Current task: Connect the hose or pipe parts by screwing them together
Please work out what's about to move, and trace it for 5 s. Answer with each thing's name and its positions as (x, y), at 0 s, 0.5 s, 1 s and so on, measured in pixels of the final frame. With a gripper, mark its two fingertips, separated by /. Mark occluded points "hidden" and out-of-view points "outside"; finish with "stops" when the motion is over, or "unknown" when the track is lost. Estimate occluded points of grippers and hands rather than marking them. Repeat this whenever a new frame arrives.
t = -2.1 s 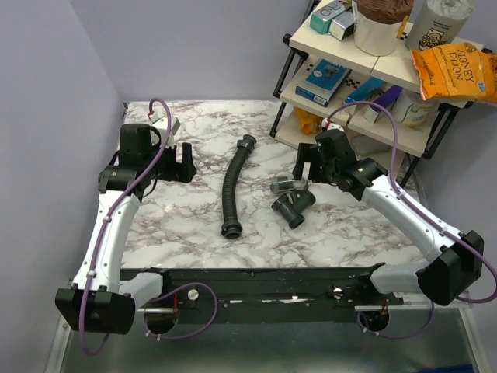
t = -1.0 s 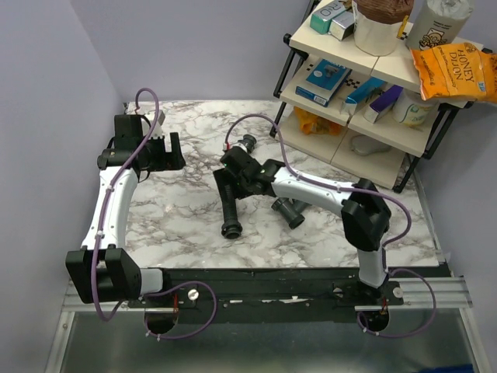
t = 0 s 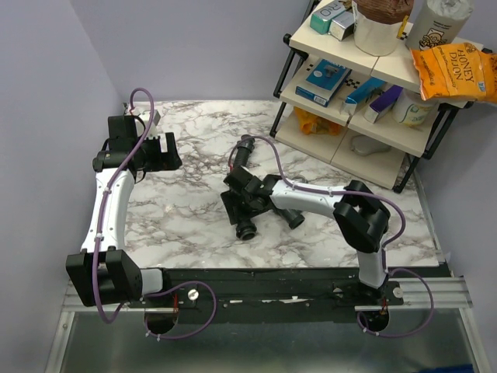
dark corrugated hose: (239, 187) (211, 197) (205, 197) (199, 197) (200, 197) (201, 196) (201, 195) (201, 195) (201, 195) (202, 193) (205, 180)
robot's left gripper: (156, 163)/(181, 162) (153, 162)/(178, 162) (154, 163)/(178, 163) (196, 149)/(216, 157) (200, 154)/(219, 162) (204, 145)/(224, 153) (206, 149)/(225, 156) (212, 145)/(229, 152) (205, 147)/(225, 154) (206, 152)/(223, 158) (209, 152)/(225, 157)
robot's right gripper: (232, 222)/(252, 214) (207, 233)/(224, 224) (221, 200)/(244, 193) (264, 163)/(288, 163) (271, 156)/(294, 158) (269, 157)/(291, 159) (268, 157)/(290, 159) (268, 157)/(289, 159) (268, 159)/(289, 161) stops

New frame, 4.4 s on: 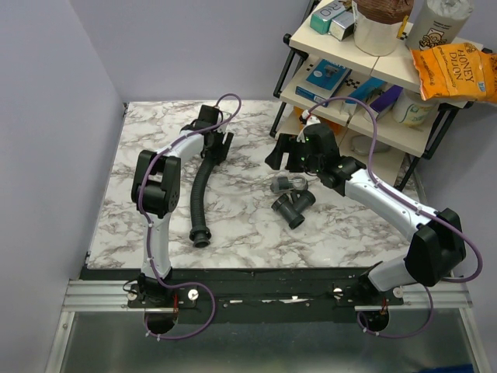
dark corrugated hose: (201, 195) (205, 181) (208, 168) (209, 159) (220, 211) (219, 216) (220, 217) (222, 218) stops
dark Y-shaped pipe fitting: (293, 207) (293, 207) (293, 207) (293, 207) (293, 207) (293, 207) (293, 207) (293, 207) (291, 207) (286, 199) (275, 165)
robot's left gripper: (206, 152)/(223, 158) (209, 152)/(225, 157) (214, 129)/(230, 135) (214, 101)/(229, 122) (229, 161)/(233, 186) (231, 166)/(232, 192) (231, 167)/(228, 193) (231, 174)/(227, 199) (230, 176)/(226, 201) (230, 178)/(225, 203) (229, 184)/(224, 210)
robot's right gripper: (268, 159)/(289, 160) (268, 161)/(289, 163) (270, 159)/(291, 161) (277, 145)/(297, 143) (282, 144)/(303, 138) (282, 165)/(303, 161) (276, 192)/(299, 184) (274, 210)/(294, 196) (274, 214)/(289, 202) (274, 205)/(285, 199) (272, 132)/(287, 125)

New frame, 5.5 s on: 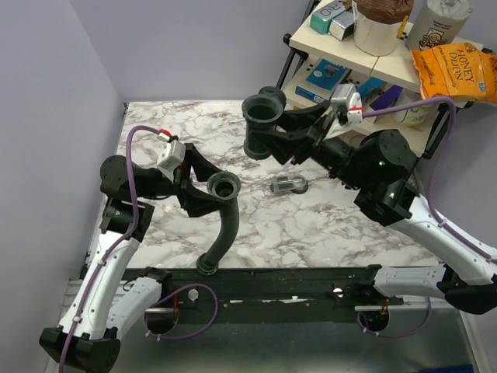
dark corrugated hose: (225, 221) (230, 211) (235, 201) (233, 204) (232, 205) (232, 206) (232, 206) (231, 206) (229, 206) (230, 203) (232, 200)
dark Y-shaped pipe fitting: (262, 122) (246, 131) (235, 136) (229, 135) (226, 136) (225, 139) (224, 143) (227, 142) (230, 141) (231, 138) (230, 135)
robot's left gripper: (233, 178)/(232, 202) (233, 166)/(238, 188) (235, 156)/(237, 181) (237, 157)/(237, 183) (238, 159)/(238, 185) (238, 160)/(238, 186) (238, 161)/(239, 186) (238, 161)/(239, 186) (238, 159)/(239, 183) (235, 154)/(240, 177) (233, 151)/(240, 172)
robot's right gripper: (254, 127)/(265, 111) (234, 149)/(241, 130) (229, 149)/(237, 130) (223, 146)/(231, 126) (221, 149)/(228, 129) (220, 152)/(226, 133) (219, 157)/(225, 138) (222, 155)/(229, 136) (223, 153)/(232, 135) (219, 150)/(232, 133) (215, 145)/(231, 131)

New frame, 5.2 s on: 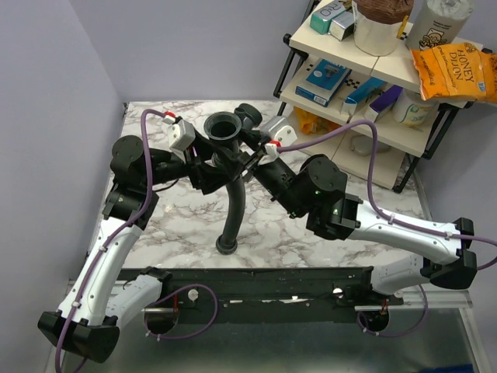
dark corrugated hose: (234, 199) (231, 196) (228, 191) (227, 189) (214, 187) (185, 186) (179, 195) (181, 198) (181, 198) (190, 201) (200, 203)
dark Y-shaped pipe fitting: (229, 134) (227, 129) (225, 125) hidden hidden (198, 167) (198, 167) (198, 167) (201, 168) (220, 176) (241, 184)
robot's left gripper: (232, 150)/(239, 171) (230, 146)/(238, 166) (228, 141)/(238, 162) (228, 140)/(237, 162) (219, 140)/(230, 162) (189, 139)/(206, 163) (185, 149)/(202, 171) (189, 151)/(205, 173) (189, 151)/(205, 173) (191, 152)/(206, 174) (207, 156)/(218, 179)
robot's right gripper: (213, 144)/(231, 129) (206, 145)/(232, 124) (208, 146)/(234, 121) (207, 127)/(236, 100) (245, 118)/(268, 104) (201, 133)/(217, 122) (201, 151)/(216, 143) (197, 169)/(212, 161) (200, 170)/(214, 163) (236, 180)/(249, 173) (245, 174)/(265, 163)

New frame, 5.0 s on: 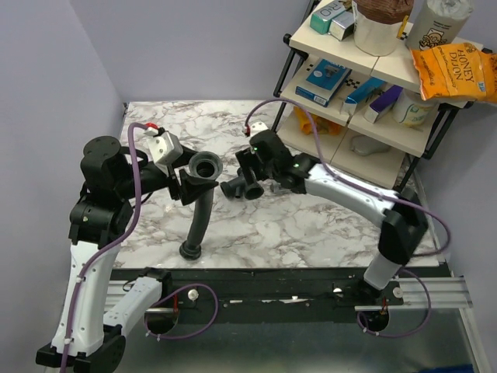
dark corrugated hose: (201, 204) (210, 198) (214, 199) (218, 201) (216, 203) (208, 206) (201, 208) (202, 205) stops
dark Y-shaped pipe fitting: (242, 185) (242, 185) (242, 185) (242, 185) (242, 185) (242, 185) (242, 185) (242, 185) (251, 196) (264, 203) (273, 203)
robot's left gripper: (208, 156)/(219, 180) (214, 146)/(224, 169) (217, 151)/(225, 174) (220, 157)/(226, 180) (217, 154)/(225, 177) (190, 143)/(206, 168) (195, 159)/(209, 183) (200, 161)/(212, 185) (201, 160)/(213, 184) stops
robot's right gripper: (245, 172)/(266, 162) (233, 193)/(247, 167) (212, 193)/(225, 160) (206, 179)/(213, 161) (201, 181)/(207, 163) (211, 195)/(226, 168) (228, 170)/(250, 157) (235, 181)/(255, 170) (255, 201)/(270, 191) (272, 208)/(291, 192) (288, 198)/(310, 187)

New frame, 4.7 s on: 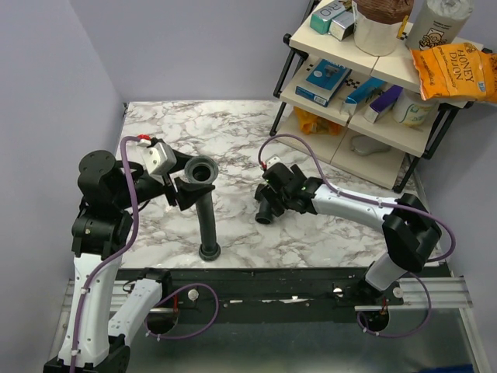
dark corrugated hose: (205, 206) (206, 205) (206, 205) (207, 205) (207, 205) (206, 206) (205, 207) (205, 206) (205, 206) (209, 209) (215, 213)
dark Y-shaped pipe fitting: (269, 203) (275, 204) (275, 204) (275, 204) (277, 201) (278, 200) (279, 200) (278, 199) (271, 194) (262, 158) (255, 104)
robot's left gripper: (204, 160)/(215, 183) (205, 159)/(216, 182) (205, 160)/(216, 184) (204, 160)/(215, 184) (204, 160)/(215, 184) (204, 161)/(215, 186) (204, 163)/(215, 187) (203, 162)/(215, 186) (204, 162)/(215, 186) (203, 163)/(214, 189) (212, 167)/(219, 194)
robot's right gripper: (281, 203)/(302, 188) (274, 189)/(297, 180) (260, 206)/(278, 200) (268, 219)/(285, 213) (268, 217)/(286, 209) (261, 209)/(282, 200) (272, 207)/(284, 201) (274, 210)/(287, 202) (278, 207)/(284, 204) (265, 180)/(274, 176) (256, 125)/(264, 115)

